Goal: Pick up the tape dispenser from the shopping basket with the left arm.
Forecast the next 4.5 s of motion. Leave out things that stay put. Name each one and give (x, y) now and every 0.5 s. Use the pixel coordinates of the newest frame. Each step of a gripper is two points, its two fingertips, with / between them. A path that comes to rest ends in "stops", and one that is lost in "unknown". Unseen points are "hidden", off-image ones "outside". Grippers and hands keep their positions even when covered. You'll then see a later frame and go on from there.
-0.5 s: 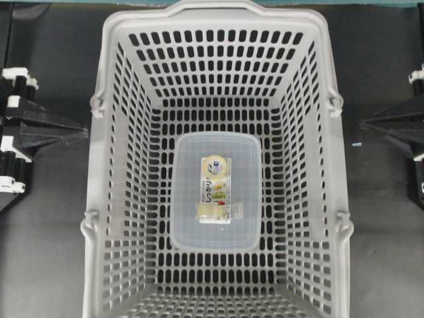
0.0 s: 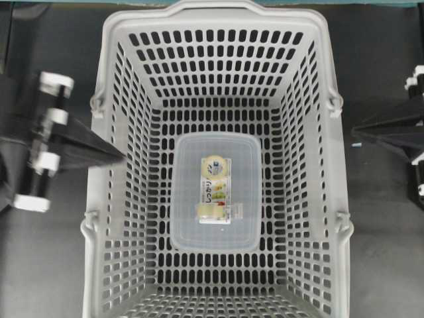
clear tape dispenser with yellowish tape: (219, 211) (219, 211) (219, 211) (219, 211) (219, 206) (221, 186) (221, 184) (219, 186) (219, 188) (217, 191)
left gripper: (126, 156)/(125, 160) (158, 158)/(158, 185) (190, 161)/(190, 210) (205, 177)/(205, 221) (209, 192)/(209, 218) (212, 175)/(212, 197) (211, 173)/(211, 195) (209, 176)/(209, 197) (208, 178)/(209, 199) (207, 180)/(207, 202)
right gripper: (352, 129)/(352, 134) (355, 122)/(357, 142) (358, 114)/(363, 149) (361, 111)/(366, 152) stops

